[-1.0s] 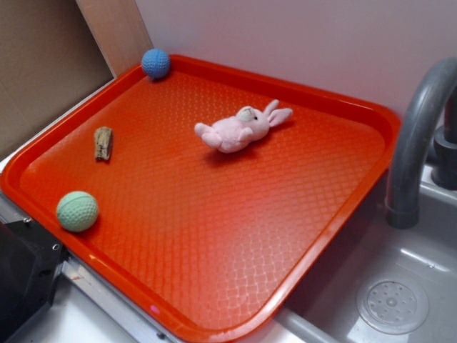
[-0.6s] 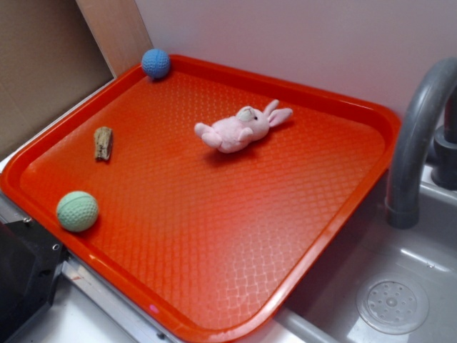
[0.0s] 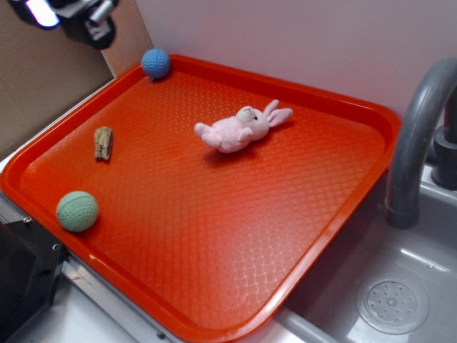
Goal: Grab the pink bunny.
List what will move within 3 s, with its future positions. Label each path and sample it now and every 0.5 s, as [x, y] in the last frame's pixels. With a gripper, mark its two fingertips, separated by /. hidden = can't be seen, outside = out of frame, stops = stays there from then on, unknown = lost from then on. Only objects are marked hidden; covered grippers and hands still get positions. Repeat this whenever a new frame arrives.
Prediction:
pink plush bunny: [240, 129] [240, 129] [240, 129] [241, 130] [241, 129] [223, 112] [189, 72]
robot's right gripper: [75, 31]/[112, 49] [186, 54]/[222, 77] [229, 116]/[262, 146] [239, 145]/[269, 180] [246, 149]/[271, 177] [233, 136]/[256, 164] [169, 63]/[196, 90]

